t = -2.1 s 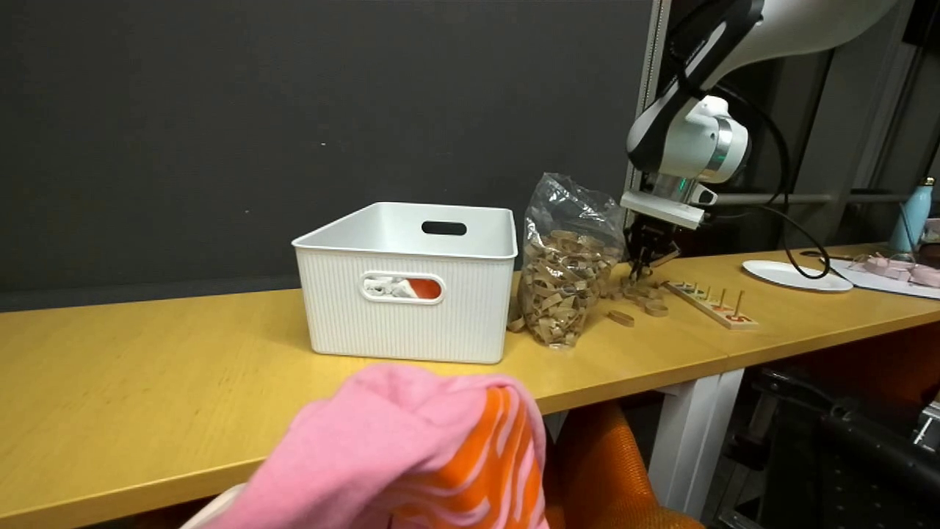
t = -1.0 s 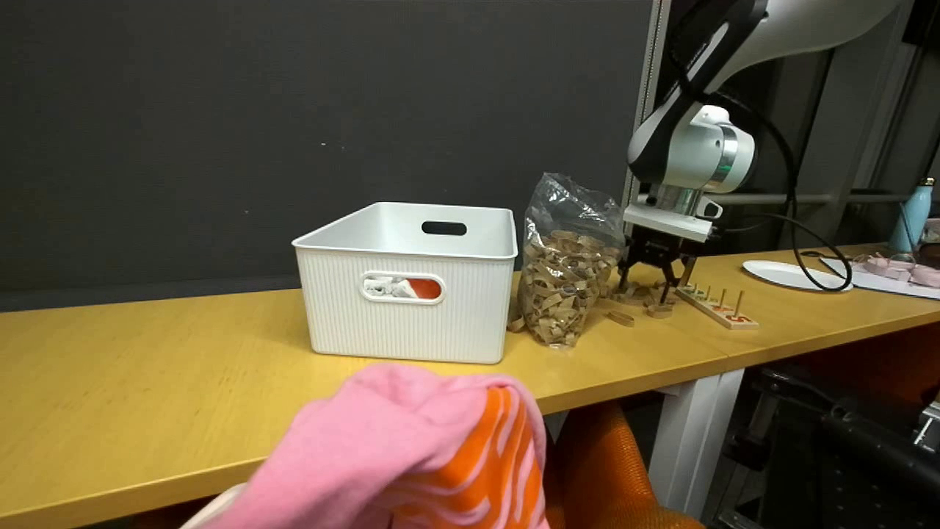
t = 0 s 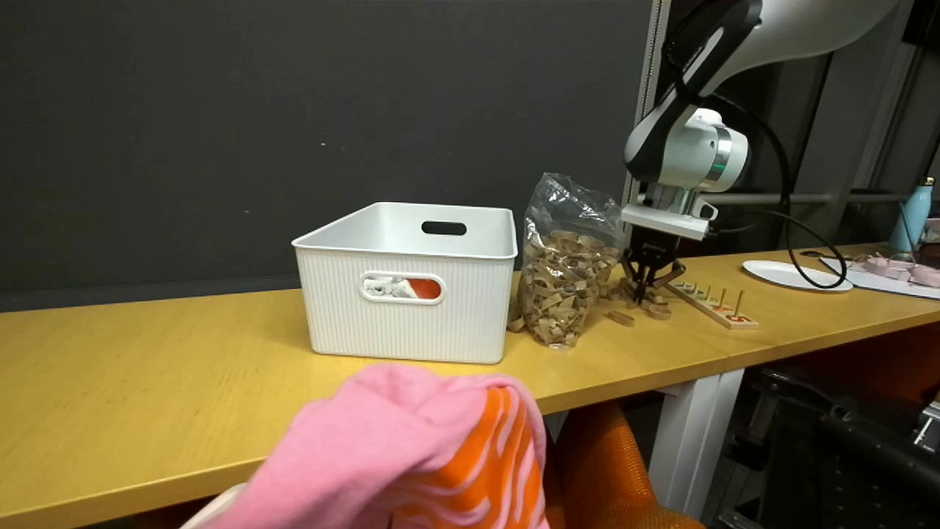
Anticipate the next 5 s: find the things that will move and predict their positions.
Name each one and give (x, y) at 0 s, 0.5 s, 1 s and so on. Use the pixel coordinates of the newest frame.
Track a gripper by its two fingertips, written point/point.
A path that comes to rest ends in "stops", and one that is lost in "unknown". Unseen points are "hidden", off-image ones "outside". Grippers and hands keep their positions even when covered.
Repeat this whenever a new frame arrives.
clump of tan rubber bands: (651, 297) (652, 297) (654, 297) (655, 297) (655, 297) (655, 297) (653, 283) (652, 269) (648, 250) (626, 193) (610, 175)
gripper: (640, 302)/(637, 302) (642, 296)/(641, 295) (666, 307)/(641, 299) (680, 308)/(635, 294) (681, 314)/(636, 300) (667, 311)/(639, 302) (653, 305)/(651, 305) (653, 293)/(652, 293) (656, 249)/(655, 249) (642, 183)/(640, 183) (596, 163)/(594, 163)

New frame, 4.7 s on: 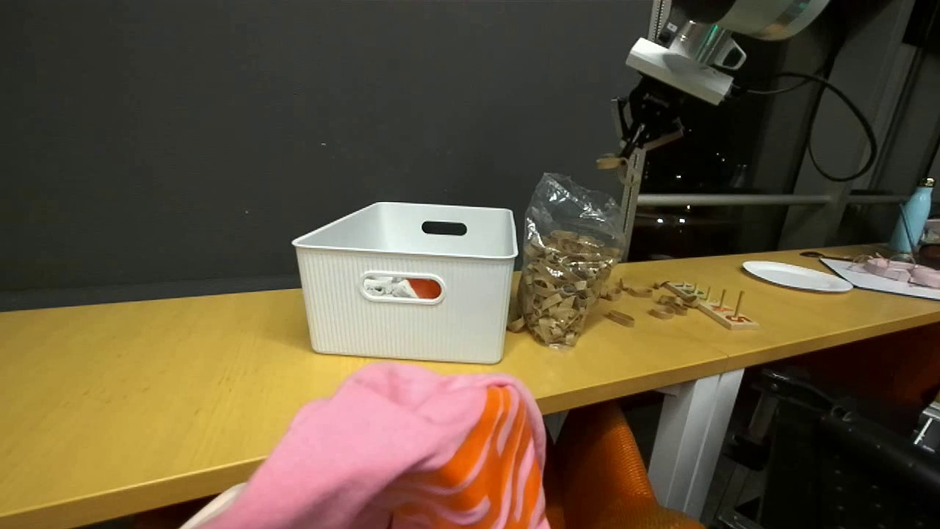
clump of tan rubber bands: (615, 166) (605, 183) (595, 200) (590, 224) (589, 235) stops
gripper: (622, 163)/(621, 162) (581, 175)/(580, 174) (587, 197)/(585, 197) (610, 199)/(596, 195) (632, 183)/(589, 166) (726, 201)/(673, 174) (758, 202)/(706, 175) (728, 237)/(680, 213) (705, 298)/(666, 278) (675, 306)/(640, 287) (672, 308)/(636, 291)

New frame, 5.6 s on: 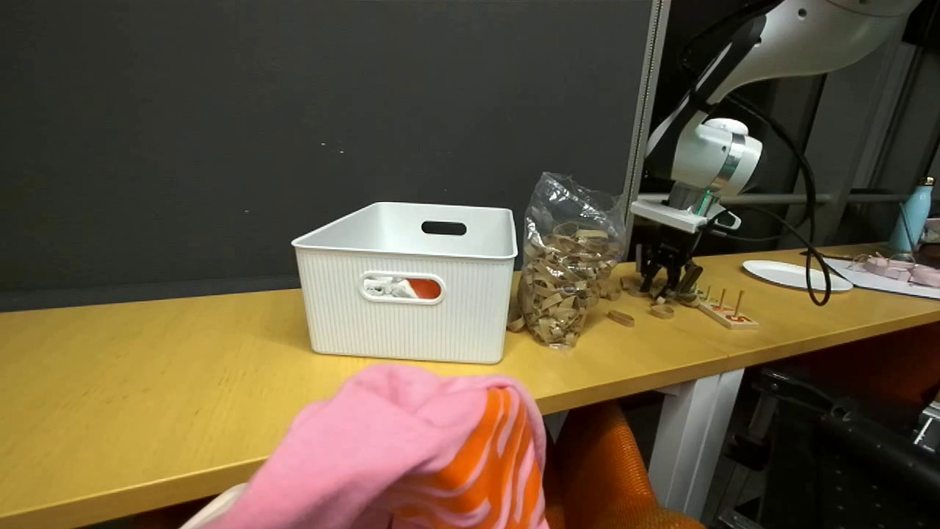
clump of tan rubber bands: (643, 292) (646, 292) (642, 266) (629, 222) (616, 198) (602, 175) (584, 195) (567, 224) (570, 238) stops
gripper: (659, 304)/(644, 297) (652, 300)/(650, 299) (650, 268)/(647, 266) (636, 222)/(633, 220) (634, 195)/(630, 192) (618, 175)/(614, 173) (591, 167)/(588, 165) (596, 177)/(577, 165) (623, 175)/(579, 149) (683, 187)/(635, 164) (695, 214)/(647, 195)

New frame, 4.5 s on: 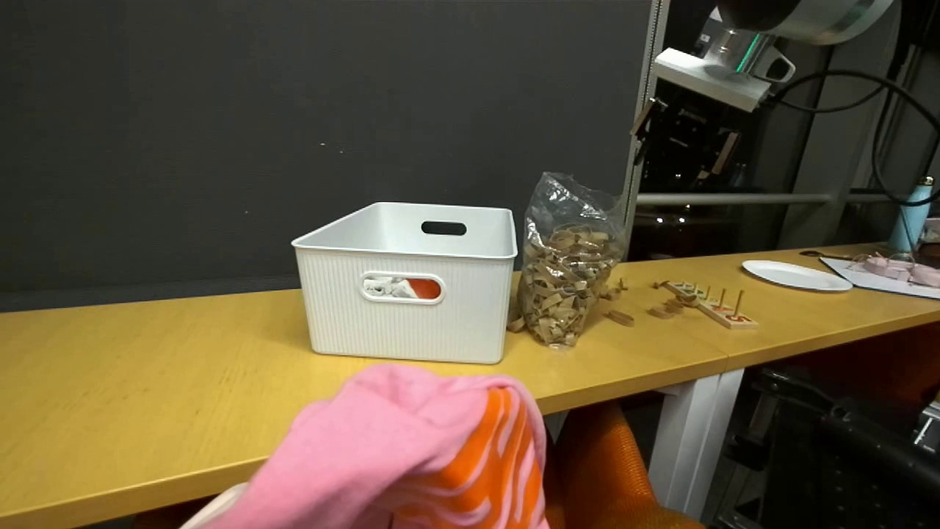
clump of tan rubber bands: (607, 292) (607, 292) (607, 292) (607, 292) (607, 292) (607, 292) (602, 293) hidden (602, 289) (609, 265) (609, 217)
gripper: (686, 188)/(638, 165) (695, 217)/(647, 198) (667, 243)/(623, 226) (637, 274)/(596, 259) (629, 288)/(589, 274) (618, 294)/(579, 280) (613, 299)/(578, 288) (599, 297)/(587, 293) (594, 293)/(592, 292) (602, 265)/(600, 264) (611, 211)/(608, 210)

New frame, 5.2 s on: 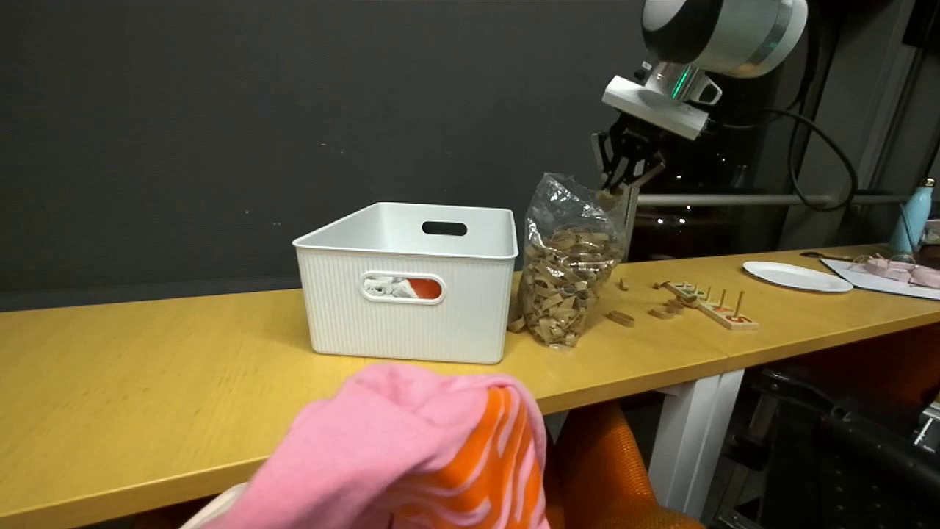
clump of tan rubber bands: (607, 197) (587, 187) (580, 195) (570, 231) stops
gripper: (606, 196)/(604, 195) (587, 185)/(584, 183) (591, 188)/(580, 184) (628, 206)/(587, 191) (687, 192)/(634, 167) (713, 194)/(660, 169) (691, 213)/(642, 194) (700, 250)/(652, 236) (702, 274)/(651, 266) (722, 283)/(671, 280) (709, 286)/(665, 288)

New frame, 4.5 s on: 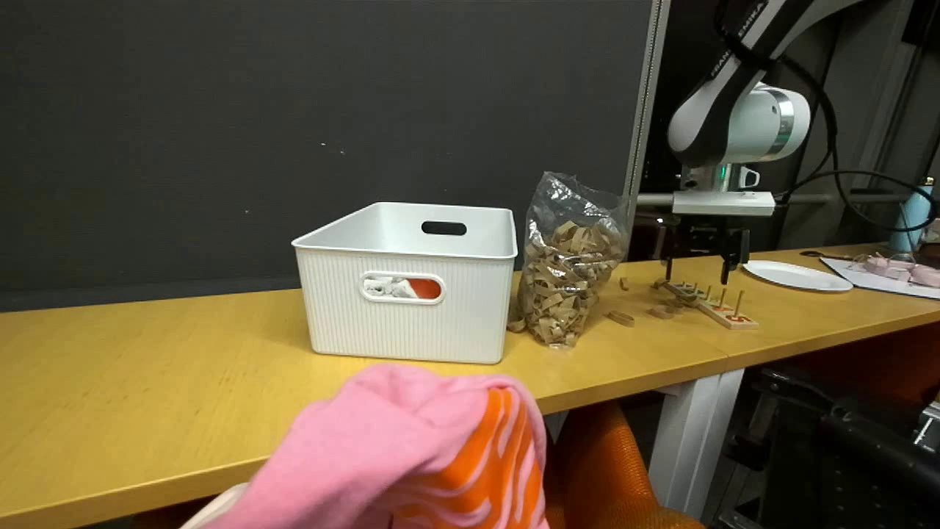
wooden peg board: (711, 304) (711, 304) (711, 304) (710, 304) (703, 303) (691, 302) stops
gripper: (722, 283)/(670, 279) (711, 286)/(666, 288) (689, 287)/(649, 292) (694, 300)/(655, 307) (699, 302)/(662, 307) (683, 299)/(669, 301) (676, 299)/(675, 299) (676, 292)/(675, 292) (662, 291)/(661, 291) (659, 293)/(658, 294) (671, 295)/(651, 297)

